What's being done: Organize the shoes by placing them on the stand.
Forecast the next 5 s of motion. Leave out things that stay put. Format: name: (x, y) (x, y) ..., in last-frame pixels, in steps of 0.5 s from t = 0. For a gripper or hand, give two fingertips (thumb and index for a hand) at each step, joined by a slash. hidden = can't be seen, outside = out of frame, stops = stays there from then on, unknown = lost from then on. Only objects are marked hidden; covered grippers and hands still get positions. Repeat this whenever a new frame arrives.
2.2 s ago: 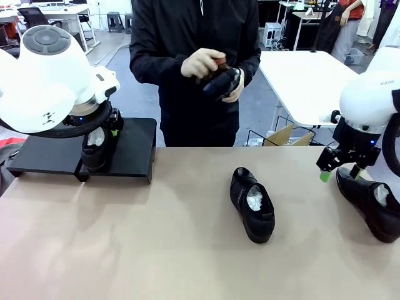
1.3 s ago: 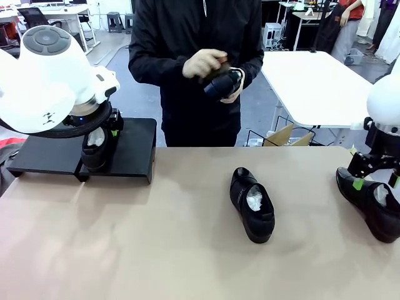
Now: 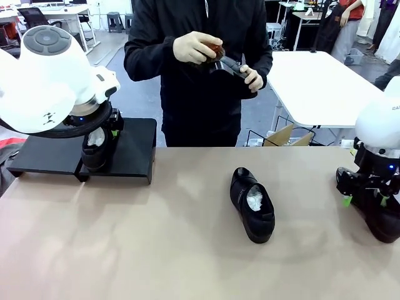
black leather shoe: (372, 206) (372, 206) (372, 206) (375, 202) (380, 196) (385, 189) (336, 167) (274, 183) (241, 212) (226, 225) (205, 242)
black leather shoe: (230, 76) (230, 85) (231, 89) (230, 89) (229, 87) (227, 84) (225, 81) (226, 79) hidden hidden (244, 74)
red-brown shoe brush: (212, 52) (211, 69) (210, 80) (210, 83) (211, 81) (211, 79) (214, 64) (220, 62) hidden hidden (230, 58)
hand on the left: (211, 45)/(223, 43) (216, 61)/(227, 63) (215, 71)/(225, 76) (214, 74)/(223, 80) (211, 73)/(220, 79) (209, 71)/(217, 79) (208, 59)/(216, 54) (219, 51)/(228, 46) (220, 46)/(229, 41) (225, 45)/(235, 39) (229, 47)/(238, 44)
hand on the right: (241, 67)/(244, 73) (236, 70)/(243, 81) (237, 74)/(238, 82) (239, 75)/(237, 83) (241, 74)/(239, 82) (242, 74)/(241, 81) (241, 73)/(231, 95) (244, 74)/(224, 97) outside outside (251, 69)/(241, 92)
robot's right gripper: (373, 206)/(344, 204) (366, 208)/(350, 208) (364, 209)/(363, 209) (368, 206)/(367, 206) (388, 183)/(387, 183) (384, 190)/(383, 190) (333, 156)/(332, 156) (252, 197)/(250, 197) (231, 215)/(229, 215) (211, 225)/(209, 225) (194, 246)/(193, 245)

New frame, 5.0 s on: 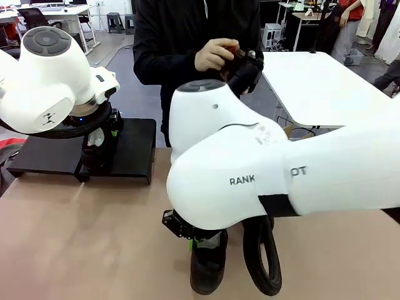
black leather shoe: (205, 242) (193, 240) (190, 244) (188, 247) stops
black leather shoe: (244, 74) (249, 74) (246, 77) (245, 80) (248, 83) (245, 83) hidden (233, 81) (224, 76) (233, 58) (242, 74)
red-brown shoe brush: (230, 58) (227, 56) (227, 55) (226, 57) (225, 64) (228, 64) hidden (232, 66) (226, 62) (223, 58) (227, 61)
hand on the left: (229, 47)/(238, 44) (225, 47)/(234, 43) (227, 45)/(237, 42) (229, 46)/(238, 44) (228, 55)/(237, 54) (234, 53)/(243, 51) (235, 52)/(245, 51) (239, 54)/(249, 55) (234, 50)/(242, 51) (220, 46)/(229, 54) (229, 49)/(238, 46)
hand on the right: (251, 69)/(241, 92) (245, 62)/(227, 76) (247, 64)/(225, 81) (249, 66)/(226, 87) (250, 66)/(234, 96) (244, 65)/(235, 97) outside (247, 70)/(237, 96) (240, 62)/(235, 88) (251, 62)/(229, 74) (251, 66)/(238, 93)
robot's left gripper: (114, 132)/(83, 128) (114, 132)/(83, 128) (114, 132)/(83, 128) (114, 132)/(83, 128) (114, 132)/(83, 128) (114, 132)/(83, 128) (113, 132)/(83, 128) (130, 145)/(95, 145) (133, 152)/(97, 152) (132, 188)/(89, 193) (128, 197)/(84, 202)
robot's right gripper: (194, 246)/(193, 245) (182, 245)/(181, 245) (187, 249)/(171, 249) (192, 241)/(157, 241) (197, 243)/(158, 244) (195, 241)/(156, 242) (266, 212)/(224, 208) (336, 221)/(294, 209) (348, 220)/(306, 208) (394, 212)/(350, 198) (394, 213)/(350, 198)

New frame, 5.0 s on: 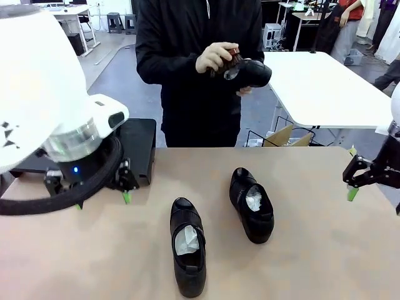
black leather shoe: (188, 247) (188, 247) (188, 247) (188, 247) (188, 247) (187, 247) (186, 244) (173, 217) (139, 161) (125, 146) (127, 133)
black leather shoe: (242, 74) (249, 86) (251, 88) (260, 84) (260, 72) (256, 65) (260, 79) (254, 86) (247, 86) (251, 95) (278, 154)
red-brown shoe brush: (227, 61) (229, 73) (232, 69) (228, 69) (230, 68) (233, 66) (223, 71) (210, 85) (194, 90) (193, 87) (196, 90)
hand on the left: (229, 49)/(238, 46) (238, 61)/(248, 61) (239, 57)/(249, 57) (226, 60)/(236, 59) (224, 60)/(233, 59) (226, 57)/(236, 56) (223, 62)/(230, 67) (212, 74)/(221, 77) (193, 82)/(199, 88) (191, 78)/(195, 86) (197, 80)/(197, 89)
hand on the right: (251, 66)/(238, 93) (243, 66)/(245, 101) (246, 66)/(241, 100) (254, 68)/(246, 96) (253, 66)/(243, 87) (248, 64)/(238, 81) (252, 68)/(248, 93) (246, 72)/(246, 99) (241, 72)/(231, 96) (245, 76)/(254, 86) (272, 134)/(297, 148)
robot's left gripper: (128, 197)/(84, 202) (150, 245)/(105, 253) (182, 244)/(141, 244) (186, 246)/(147, 246) (186, 258)/(152, 258) (180, 261)/(165, 262) (177, 258)/(176, 258) (156, 206)/(154, 207) (116, 159)/(114, 159) (114, 162)/(113, 163) (116, 146)/(115, 146)
robot's right gripper: (394, 213)/(350, 198) (394, 213)/(350, 198) (394, 213)/(350, 198) (394, 213)/(350, 198) (394, 213)/(350, 198) (394, 213)/(350, 198) (394, 213)/(350, 198) (394, 213)/(350, 198) (394, 213)/(350, 198) (394, 213)/(350, 198) outside/(359, 199)

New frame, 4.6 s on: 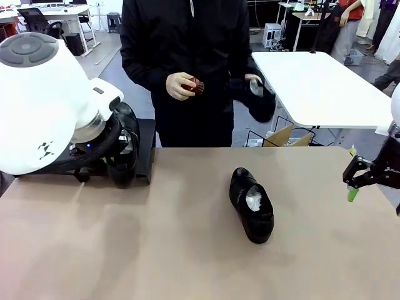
black leather shoe: (123, 145) (128, 130) (130, 125) (133, 124) (135, 133) (136, 137) stops
black leather shoe: (252, 97) (285, 169) (290, 191) (294, 206) stops
red-brown shoe brush: (193, 86) (197, 91) (195, 92) (195, 94) (194, 92) (191, 91) (187, 89) stops
hand on the left: (192, 77)/(196, 85) (199, 81)/(198, 90) (198, 83)/(195, 92) (198, 84)/(194, 94) (196, 83)/(195, 93) (191, 82)/(193, 91) (186, 81)/(191, 90) (184, 77)/(186, 89) (187, 79)/(186, 92) stops
hand on the right: (246, 77)/(261, 83) (278, 149)/(306, 164) (284, 170)/(311, 186) (290, 186)/(315, 204) (264, 153)/(278, 166) (237, 134)/(243, 139) (224, 140)/(227, 144) (234, 139)/(237, 143) (239, 143)/(244, 147) stops
robot's left gripper: (111, 158)/(110, 158) (117, 144)/(116, 144) (117, 134)/(116, 134) (122, 136)/(121, 136) (125, 145)/(123, 145) (124, 147)/(123, 147) (129, 142)/(117, 143) (137, 133)/(109, 134) (138, 135)/(109, 136) (138, 134)/(109, 136) (141, 110)/(107, 110)
robot's right gripper: (394, 213)/(350, 198) outside/(371, 200) outside/(396, 205) stops

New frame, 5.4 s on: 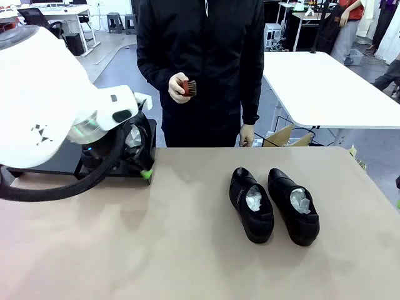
robot's left gripper: (150, 169)/(122, 161) (143, 177)/(116, 168) stops
robot's right gripper: outside/(398, 206) outside/(386, 202) (386, 183)/(346, 177) (391, 189)/(349, 183) (366, 174)/(323, 174) (363, 177)/(321, 178) (320, 217)/(280, 222) (273, 214)/(239, 224) (262, 206)/(230, 213) (274, 201)/(242, 204) (276, 203)/(244, 206)

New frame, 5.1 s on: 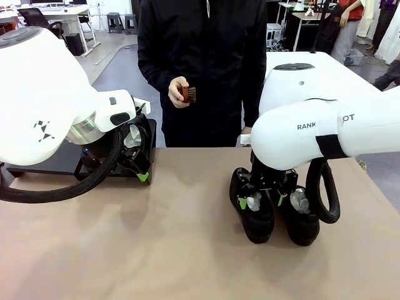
black leather shoe: (252, 205) (252, 205) (252, 205) (252, 205) (252, 205) (252, 205) (252, 205) (252, 205) (248, 204) (232, 208) (206, 220)
robot's right gripper: (277, 203)/(245, 205) (279, 204)/(247, 203) (282, 202)/(250, 201) (281, 201)/(252, 199) (281, 203)/(253, 201) (282, 208)/(254, 206) (275, 208)/(259, 208) (265, 211)/(264, 211) (265, 207)/(263, 207) (247, 225)/(245, 225) (212, 230)/(210, 229)

